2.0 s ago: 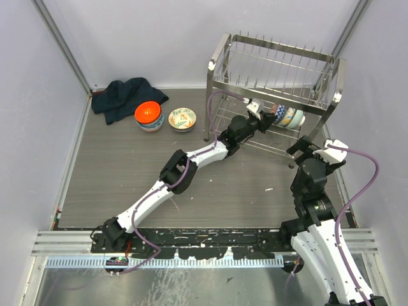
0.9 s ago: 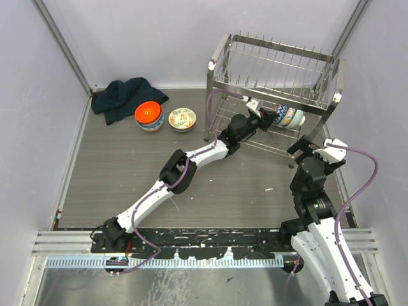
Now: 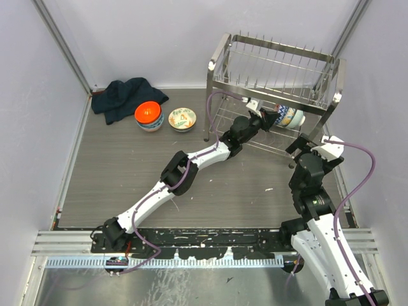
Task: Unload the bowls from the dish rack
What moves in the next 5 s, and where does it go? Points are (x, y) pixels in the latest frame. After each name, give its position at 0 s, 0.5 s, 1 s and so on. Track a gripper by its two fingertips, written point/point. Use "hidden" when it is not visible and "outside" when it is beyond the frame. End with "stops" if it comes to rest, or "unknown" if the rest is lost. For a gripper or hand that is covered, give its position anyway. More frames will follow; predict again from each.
robot's left gripper: (277, 112)/(278, 113) (276, 113)/(277, 113) (276, 113)/(277, 113) (275, 113)/(276, 113) (275, 113)/(276, 113) (274, 113)/(275, 113) (273, 112)/(274, 113) (266, 114)/(275, 116) (253, 116)/(269, 119) (248, 117)/(265, 120) (244, 134)/(262, 140)

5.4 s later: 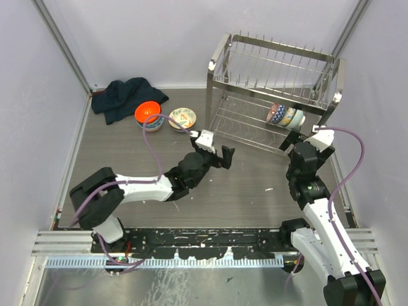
metal dish rack: (274, 94) (274, 94) (274, 94) (274, 94) (275, 95) (282, 101) (291, 108) (297, 116) stops
blue zigzag bowl with red patterned interior: (276, 114) (276, 114) (276, 114) (276, 114) (276, 114) (278, 118) (281, 121) stops
floral bowl with yellow rim: (287, 117) (287, 117) (287, 117) (287, 117) (287, 117) (290, 119) (292, 121) stops
pale green bowl: (296, 119) (296, 119) (296, 119) (296, 119) (296, 119) (300, 120) (302, 122) stops
robot's left gripper: (213, 141)/(233, 148) (192, 126)/(211, 130) (196, 120)/(214, 124) (204, 116)/(221, 122) (211, 114)/(226, 122) (219, 124)/(231, 136) (238, 150)/(246, 166) (248, 163)/(256, 182) (223, 146)/(238, 161) (208, 140)/(226, 152) (187, 139)/(206, 148)
robot's right gripper: (293, 137)/(316, 149) (293, 137)/(316, 149) (294, 138)/(317, 150) (299, 137)/(321, 151) (302, 136)/(322, 151) (301, 135)/(322, 150) (302, 136)/(323, 150) (304, 135)/(325, 149) (302, 135)/(324, 148) (287, 141)/(307, 151) (281, 145)/(299, 154)

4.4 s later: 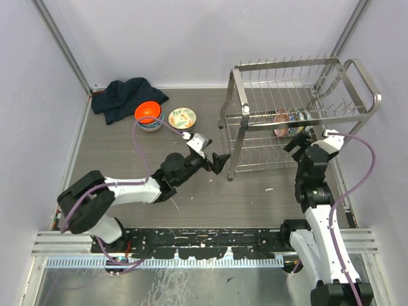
robot's left gripper: (212, 141)/(229, 153) (195, 144)/(213, 155) (174, 139)/(194, 145) (169, 136)/(189, 141) (166, 136)/(187, 141) stops
robot's right gripper: (294, 138)/(313, 149) (280, 145)/(299, 154) (276, 145)/(292, 152) (275, 141)/(290, 148) (275, 135)/(288, 141) (279, 132)/(288, 137) (282, 131)/(291, 135) (283, 129)/(291, 133) (289, 131)/(291, 132) stops

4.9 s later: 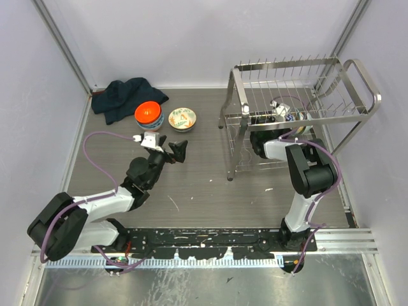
blue zigzag bowl with red patterned interior: (284, 122) (281, 123) (279, 124) (278, 126) (278, 128) (280, 134) (281, 141) (278, 141) (279, 144) (279, 145) (276, 146)
robot's left gripper: (166, 136)/(186, 139) (166, 135)/(185, 139) (166, 135)/(186, 138) (167, 134)/(186, 138) (167, 134)/(187, 138) (169, 134)/(188, 138) (171, 135)/(189, 139) (171, 135)/(189, 139) (172, 135)/(190, 139) stops
robot's right gripper: (290, 129)/(291, 130) (289, 129)/(291, 130) (289, 129)/(290, 130) (287, 131)/(289, 131) (284, 136)/(285, 137) (288, 142)/(290, 143) (290, 149)/(292, 149) (286, 148)/(288, 149) (288, 151)/(290, 152) stops

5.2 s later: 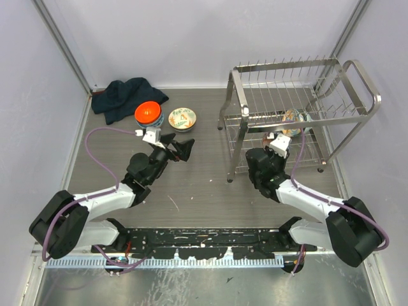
blue zigzag bowl with red patterned interior: (275, 146) (271, 149) (267, 151) (264, 153) (263, 154) (262, 155) (260, 157) (259, 158) (258, 160) (256, 161) (254, 162)
robot's left gripper: (175, 133)/(193, 138) (180, 132)/(196, 138) (186, 134)/(202, 141) (200, 141)/(214, 153) (222, 156)/(231, 175) (234, 154)/(243, 173) (236, 151)/(247, 169) (239, 150)/(249, 168) (241, 148)/(249, 166) (239, 145)/(248, 163) (240, 141)/(248, 159)
robot's right gripper: (287, 152)/(289, 153) (284, 156)/(286, 157) (282, 158)/(284, 158) (279, 155)/(281, 156) (276, 154)/(278, 155) (274, 156)/(276, 157) (275, 160)/(277, 160) (274, 161)/(276, 162) (272, 162)/(274, 163) (270, 163)/(272, 164) (267, 163)/(269, 163)

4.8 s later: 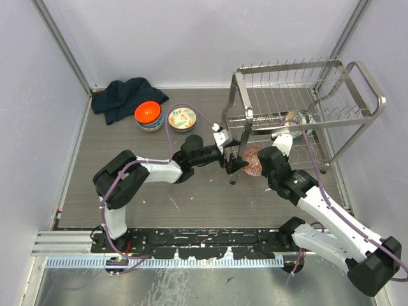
metal dish rack: (298, 116) (299, 115) (300, 113) (301, 112) (302, 110) (302, 109) (301, 107) stops
blue zigzag bowl with red patterned interior: (255, 161) (253, 162) (254, 166) (252, 169) (252, 167) (249, 163) (246, 159) (243, 162) (239, 170) (235, 177) (227, 182)
robot's left gripper: (240, 143)/(248, 161) (240, 141)/(248, 159) (240, 140)/(248, 157) (239, 137)/(247, 153) (240, 134)/(248, 150) (238, 132)/(246, 147) (234, 126)/(243, 139) (231, 128)/(241, 141) (224, 126)/(235, 138) (215, 122)/(227, 133) (205, 128)/(219, 137)
robot's right gripper: (269, 163)/(271, 163) (268, 164)/(270, 164) (269, 167)/(271, 167) (268, 171)/(270, 171) (266, 169)/(268, 169) (264, 167)/(266, 167) (259, 160)/(261, 160) (258, 160)/(260, 160) (251, 165)/(253, 165) (248, 176)/(250, 175) (240, 179)/(241, 179)

